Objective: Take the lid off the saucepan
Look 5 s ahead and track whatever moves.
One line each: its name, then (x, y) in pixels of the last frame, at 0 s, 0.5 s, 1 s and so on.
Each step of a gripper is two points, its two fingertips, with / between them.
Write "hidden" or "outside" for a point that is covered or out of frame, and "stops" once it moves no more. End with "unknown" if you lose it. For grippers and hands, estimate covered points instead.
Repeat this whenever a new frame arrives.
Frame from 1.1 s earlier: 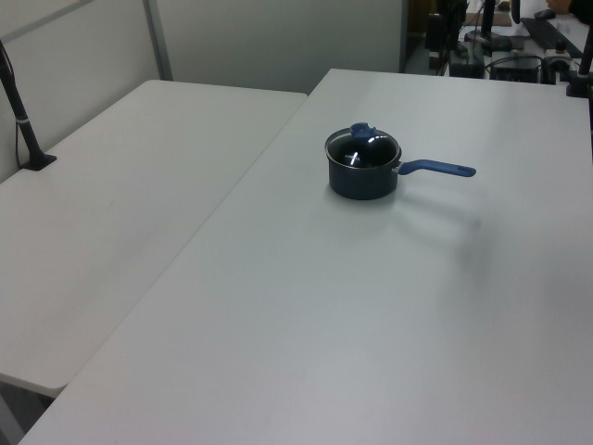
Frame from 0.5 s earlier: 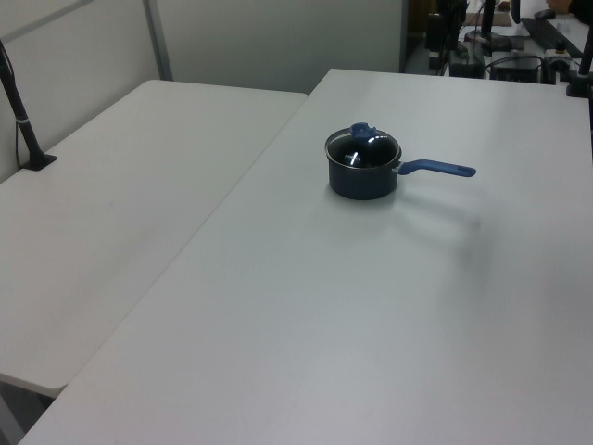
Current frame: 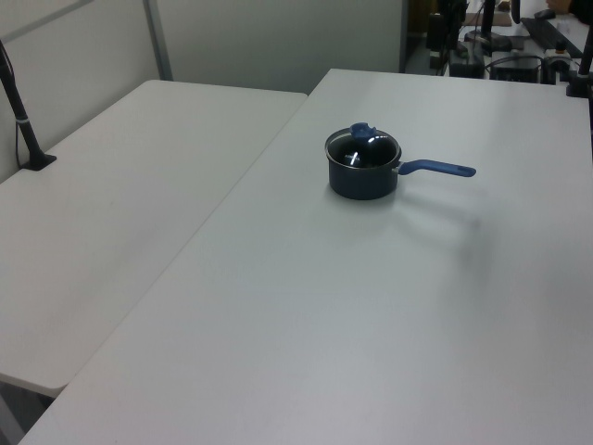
glass lid with blue knob: (363, 147) (363, 147) (363, 147) (363, 147) (363, 147) (361, 144) (378, 144) (430, 182) (449, 227) (446, 240) (439, 247)
gripper: (452, 49)/(437, 67) (430, 56)/(410, 72) (389, 106)/(365, 119) (376, 123)/(351, 136) (374, 132)/(351, 145) (368, 133)/(352, 141) (377, 120)/(362, 129) (438, 168)/(429, 184) (446, 208)/(439, 225) (443, 226)/(438, 243) (442, 215)/(433, 242)

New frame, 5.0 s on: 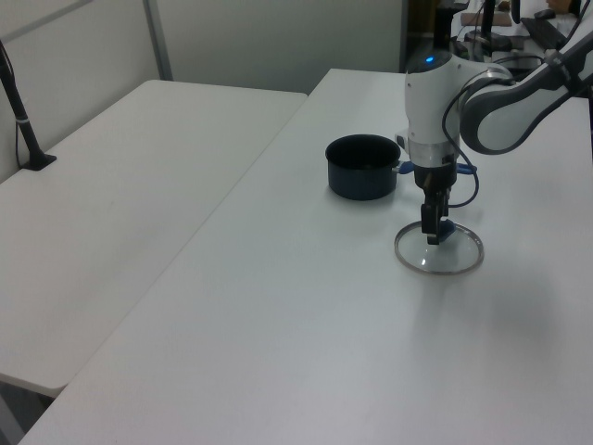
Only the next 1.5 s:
gripper: (443, 217)/(435, 243) (438, 141)/(419, 166) (458, 55)/(434, 74) (468, 28)/(453, 43)

